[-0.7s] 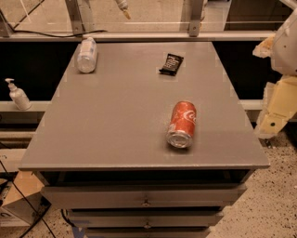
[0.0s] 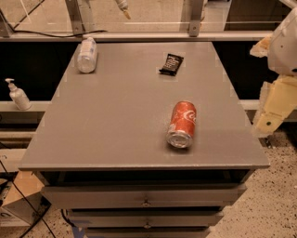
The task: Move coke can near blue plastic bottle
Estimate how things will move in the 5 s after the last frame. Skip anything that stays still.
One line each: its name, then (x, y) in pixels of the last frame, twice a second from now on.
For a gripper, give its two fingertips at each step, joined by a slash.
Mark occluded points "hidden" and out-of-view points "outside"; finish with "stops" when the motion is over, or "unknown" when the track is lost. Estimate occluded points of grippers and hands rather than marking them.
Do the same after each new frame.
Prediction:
red coke can: (182, 124) (182, 124) (182, 124) (182, 124) (182, 124) (182, 124) (181, 124) (180, 120) (179, 109) (172, 96) (169, 98)
robot gripper: (256, 134)/(251, 52) (240, 134)/(237, 58) (224, 135)/(223, 65) (205, 136)/(207, 73) (183, 141)/(186, 84) (173, 145)/(181, 91) (171, 148)/(180, 96) (171, 144)/(180, 94) (167, 130)/(177, 82) (162, 117)/(167, 68) (159, 119)/(166, 70)

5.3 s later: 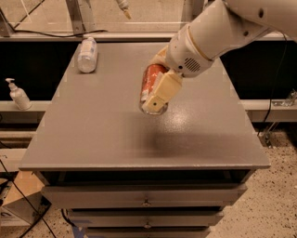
red coke can: (155, 89) (136, 75) (128, 67) (128, 75) (129, 82) (126, 75) (125, 69) (117, 66) (110, 64) (105, 64) (104, 63)
robot gripper: (146, 109)/(151, 63) (130, 93)/(133, 48) (123, 85)/(123, 41) (122, 92)/(126, 50) (122, 99)/(129, 58) (119, 92)/(127, 53) (117, 84)/(129, 48) (110, 81)/(122, 47) (102, 78)/(115, 46) (97, 76)/(111, 46) (95, 76)/(113, 42)

